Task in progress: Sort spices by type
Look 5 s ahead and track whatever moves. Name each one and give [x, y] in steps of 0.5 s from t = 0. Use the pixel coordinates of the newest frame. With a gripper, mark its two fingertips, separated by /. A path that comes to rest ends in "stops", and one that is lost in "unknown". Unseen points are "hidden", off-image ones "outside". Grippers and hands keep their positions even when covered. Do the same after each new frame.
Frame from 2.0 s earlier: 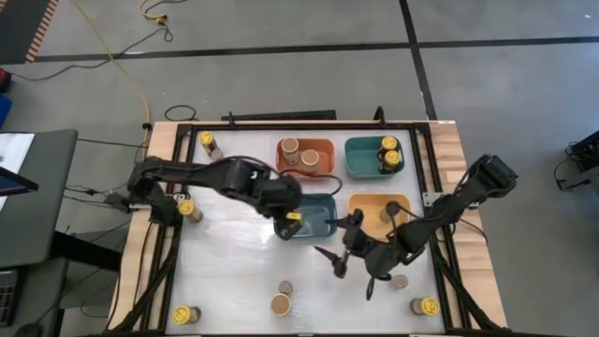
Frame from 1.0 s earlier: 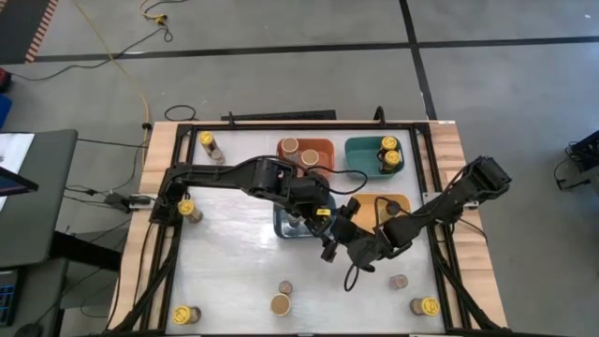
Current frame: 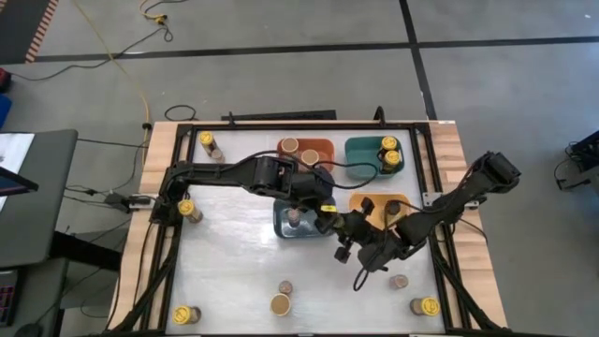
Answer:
black-lidded green spice bottle: [331, 222] [346, 216] [358, 213] [334, 207] [307, 205] [294, 203] [291, 201] [290, 199] stops
robot's left gripper: [318, 199]/[331, 216] [298, 175]/[314, 198] [272, 198]/[287, 218] [280, 192]/[282, 212] [284, 188]/[286, 214] [287, 198]/[285, 225] [287, 198]/[285, 225] [288, 198]/[287, 224] [289, 198]/[288, 219] [289, 203]/[288, 214] [289, 204]/[288, 213]
robot's right gripper: [328, 225]/[332, 216] [346, 223]/[352, 215] [349, 222]/[354, 215] [324, 212]/[328, 204] [294, 214]/[297, 205] [282, 210]/[285, 200] [279, 211]/[282, 201] [278, 209]/[281, 199] stops

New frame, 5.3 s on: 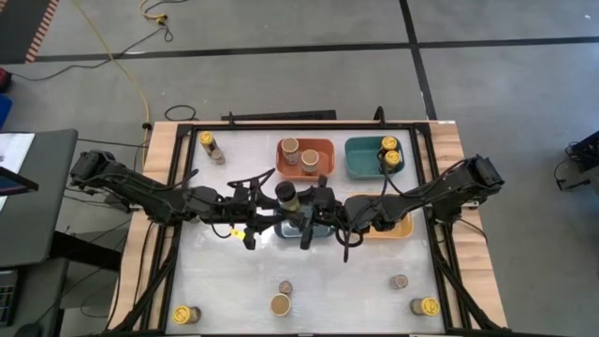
black-lidded green spice bottle: [287, 197] [293, 204] [294, 212] [288, 197] [282, 194] [279, 193] [280, 193] [282, 193] [285, 200] stops
robot's left gripper: [289, 203]/[289, 214] [283, 204]/[281, 221] [284, 199]/[283, 218] [286, 185]/[286, 203] [291, 181]/[292, 199] [291, 182]/[292, 195] [292, 183]/[292, 195] [292, 183]/[293, 195] [295, 196]/[296, 208] stops
robot's right gripper: [277, 209]/[282, 196] [285, 216]/[289, 201] [287, 223]/[289, 209] [282, 211]/[283, 197] [270, 208]/[271, 195] [270, 208]/[271, 195] [271, 207]/[273, 194] [285, 213]/[288, 196] [313, 202]/[313, 181] [292, 210]/[288, 187] [286, 208]/[283, 186]

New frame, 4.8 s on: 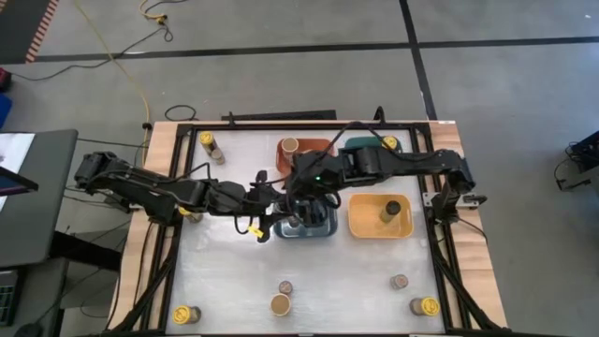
black-lidded green spice bottle: [284, 203] [284, 202] [285, 201] [288, 201] [301, 198] hidden hidden [369, 213] stops
robot's left gripper: [294, 199]/[295, 213] [295, 195]/[296, 208] [295, 193]/[296, 206] [294, 192]/[297, 209] [289, 186]/[292, 205] [278, 181]/[282, 200] stops
robot's right gripper: [285, 209]/[283, 186] [286, 209]/[283, 187] [284, 206]/[282, 190] [284, 205]/[282, 189] [309, 202]/[310, 187] [355, 204]/[362, 192] [358, 206]/[368, 198] [362, 208]/[373, 200] [364, 209]/[375, 201] stops

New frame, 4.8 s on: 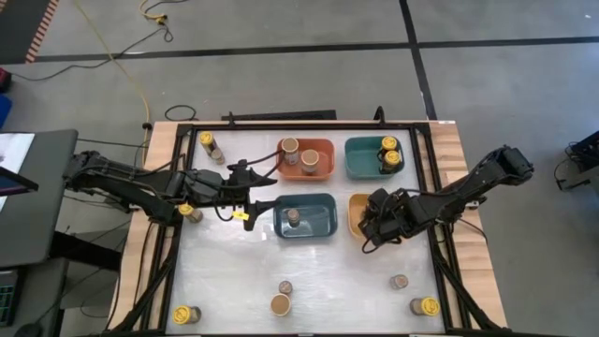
robot's left gripper: [278, 181]/[282, 200] [278, 182]/[281, 201] [278, 182]/[281, 201] [278, 182]/[281, 201] [273, 186]/[278, 204] [273, 194]/[276, 213] [272, 213]/[273, 234] [269, 224]/[268, 244] stops
robot's right gripper: [365, 211]/[376, 203] [364, 212]/[376, 202] [362, 214]/[377, 201] [368, 210]/[385, 195] [368, 210]/[385, 194] [384, 220]/[404, 207] [395, 269]/[415, 255] [394, 284]/[414, 273] [390, 287]/[405, 280] [387, 282]/[398, 277] [334, 228]/[342, 218]

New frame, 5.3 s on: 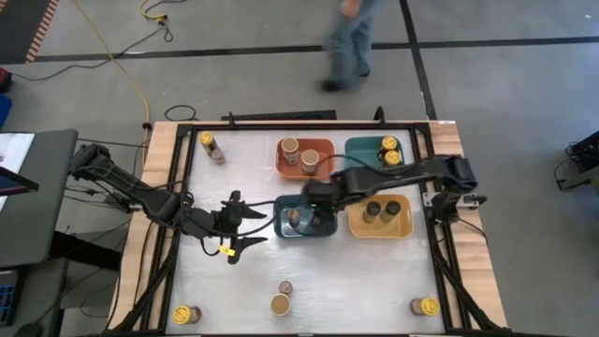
robot's left gripper: [267, 217]/[268, 237] [266, 215]/[268, 235] [257, 211]/[261, 230] [261, 211]/[266, 228] [267, 192]/[273, 206] [226, 126]/[240, 135] [200, 131]/[215, 133] [202, 133]/[218, 135] [201, 132]/[217, 134] [200, 131]/[215, 133] [201, 139]/[216, 141]
robot's right gripper: [318, 214]/[324, 204] [316, 222]/[322, 208] [313, 217]/[319, 201] [324, 190]/[333, 174] [363, 181]/[376, 168] [360, 179]/[374, 171] [359, 170]/[374, 164] stops

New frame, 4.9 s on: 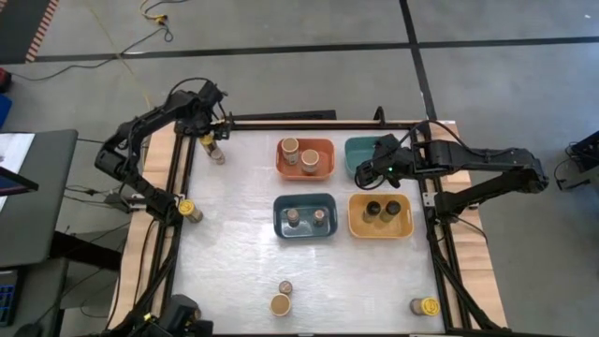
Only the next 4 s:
yellow-lidded spice bottle: [210, 145] [210, 145] [212, 139] [236, 153] [263, 170] [289, 187] [298, 188] [307, 188] [309, 188]
robot's left gripper: [201, 137]/[216, 139] [203, 140]/[216, 141] [205, 134]/[217, 136] [227, 134]/[239, 138] [256, 162]/[267, 169] [285, 176]/[295, 186] [292, 177]/[302, 187] [301, 175]/[311, 185] [303, 174]/[314, 185]
robot's right gripper: [357, 168]/[372, 162] [357, 168]/[372, 162] [363, 166]/[378, 160] [371, 177]/[384, 169] [335, 194]/[339, 179] [311, 216]/[314, 197] [305, 203]/[311, 185] [306, 196]/[312, 179] [307, 196]/[312, 182]

